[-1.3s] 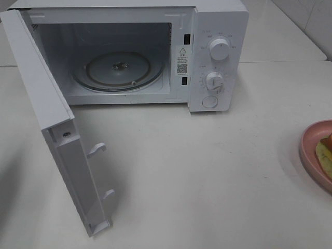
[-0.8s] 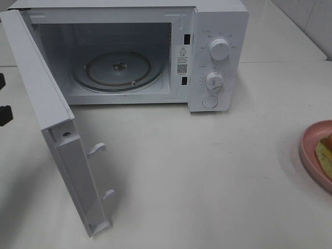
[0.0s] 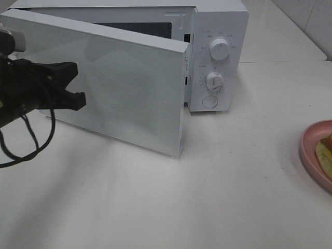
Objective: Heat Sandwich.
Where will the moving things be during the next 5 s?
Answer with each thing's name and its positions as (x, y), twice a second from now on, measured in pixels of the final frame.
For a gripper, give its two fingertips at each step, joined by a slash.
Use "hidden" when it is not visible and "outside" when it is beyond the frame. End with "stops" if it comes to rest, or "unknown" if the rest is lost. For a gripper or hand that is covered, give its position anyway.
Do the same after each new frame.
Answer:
white microwave door: (102, 84) (103, 77) (105, 71) (107, 64) stops
black robot gripper: (85, 100)/(77, 69) (120, 89)/(108, 62) (156, 79)/(139, 54) (192, 68)/(170, 47) (197, 68)/(174, 47) (190, 70)/(174, 53) (181, 112)/(172, 101) (157, 174)/(145, 162) (100, 171)/(52, 155) (11, 175)/(0, 158) outside

